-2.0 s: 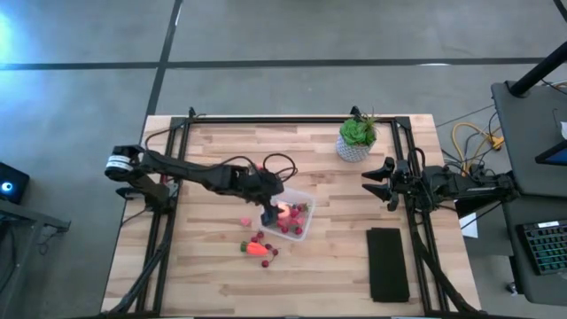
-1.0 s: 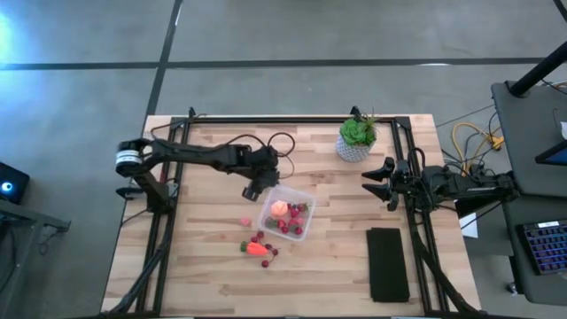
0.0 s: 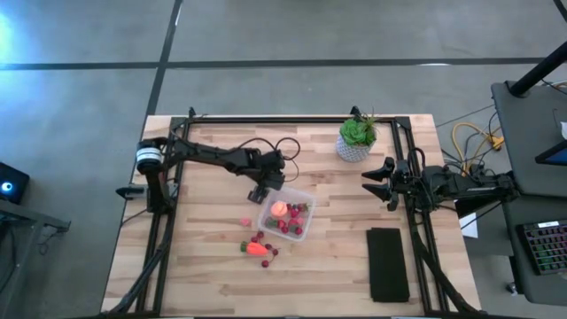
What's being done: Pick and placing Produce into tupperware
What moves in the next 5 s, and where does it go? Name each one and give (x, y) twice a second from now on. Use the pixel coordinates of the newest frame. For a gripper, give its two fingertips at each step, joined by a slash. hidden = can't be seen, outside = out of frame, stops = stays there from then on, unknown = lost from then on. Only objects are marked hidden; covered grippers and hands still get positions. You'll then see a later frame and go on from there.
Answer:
dark berry: hidden hidden hidden hidden hidden hidden (278, 204) (283, 213) (283, 221) stops
robot's left gripper: (278, 179)/(272, 191) (280, 177)/(275, 188) (279, 180)/(276, 187) (278, 181)/(276, 187) (276, 167)/(275, 172) (280, 173)/(279, 179) (279, 201)/(278, 207) (277, 191)/(277, 204) (258, 171)/(256, 184) (264, 170)/(260, 183) (264, 172)/(261, 184)

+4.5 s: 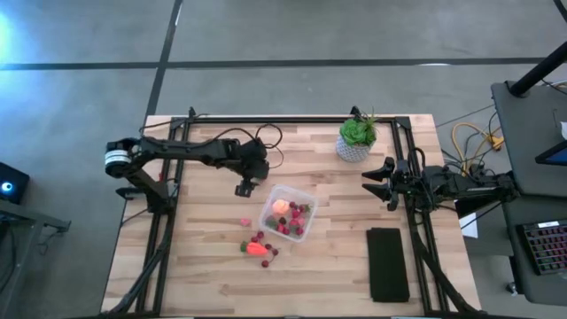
red strawberry: hidden hidden hidden hidden (270, 169) (271, 186) (272, 203) (273, 213) stops
robot's left gripper: (264, 170)/(260, 183) (264, 172)/(261, 184) (263, 172)/(260, 183) (264, 172)/(263, 178) (272, 166)/(272, 172) (278, 193)/(276, 201) (263, 162)/(264, 177) (259, 160)/(257, 172) (260, 161)/(258, 172) stops

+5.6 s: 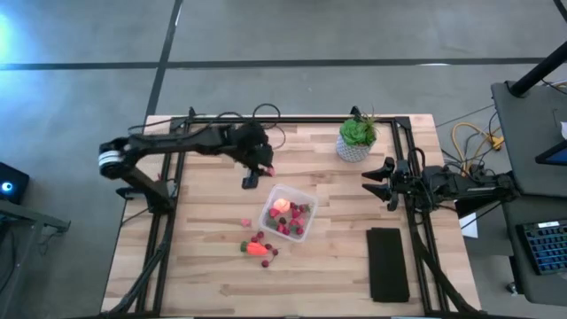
pink-red strawberry: (269, 171) (276, 208) (280, 212) stops
red strawberry with leaves: hidden hidden hidden hidden hidden hidden (268, 166) (276, 198) (277, 211) stops
robot's left gripper: (273, 169)/(272, 174) (280, 176)/(279, 188) (251, 164)/(248, 175) (255, 160)/(254, 171) (254, 163)/(255, 174) (255, 164)/(256, 170) (263, 160)/(263, 167) (278, 203)/(276, 210) (266, 191)/(267, 208) (247, 215)/(243, 229) (250, 217)/(246, 229)

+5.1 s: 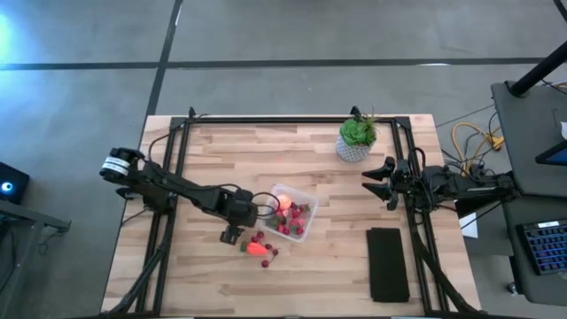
orange toy carrot: (254, 248) (254, 248) (254, 248) (254, 248) (254, 248) (254, 248) (254, 248) (254, 248) (255, 248) (266, 233) (275, 222)
robot's left gripper: (249, 217)/(245, 229) (248, 214)/(247, 217) (275, 204)/(274, 211) (284, 196)/(283, 207) (249, 197)/(247, 213) (251, 228)/(248, 243) (254, 240)/(250, 255) (257, 244)/(254, 258) (256, 244)/(254, 257) (263, 230)/(261, 241) (280, 201)/(279, 213)

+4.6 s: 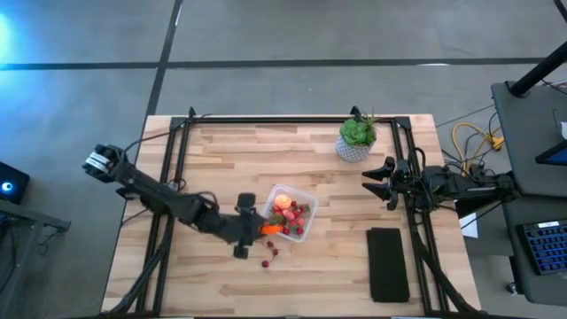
orange toy carrot: (268, 229) (277, 221) stops
red cherry: hidden (254, 238) hidden hidden hidden hidden hidden (285, 210) (282, 208) (278, 205) (275, 203)
robot's left gripper: (268, 221)/(267, 233) (274, 202)/(274, 214) (253, 233)/(252, 245) (253, 228)/(254, 240) (254, 230)/(255, 241) (255, 231)/(256, 238) (253, 214)/(254, 220) (285, 202)/(287, 210) (262, 213)/(262, 228) (255, 223)/(259, 237) (262, 230)/(267, 243)

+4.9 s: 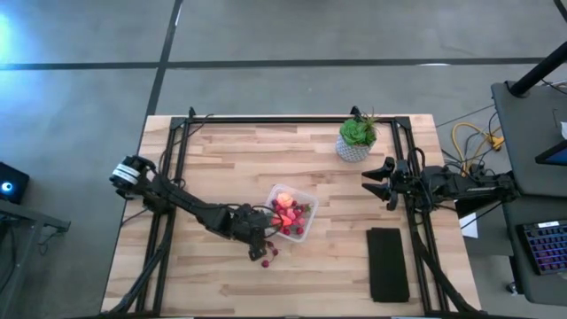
robot's left gripper: (263, 229)/(267, 242) (261, 231)/(265, 240) (253, 237)/(254, 241) (278, 206)/(279, 214) (268, 224)/(266, 239) (272, 245)/(266, 259) (274, 240)/(271, 249) stops

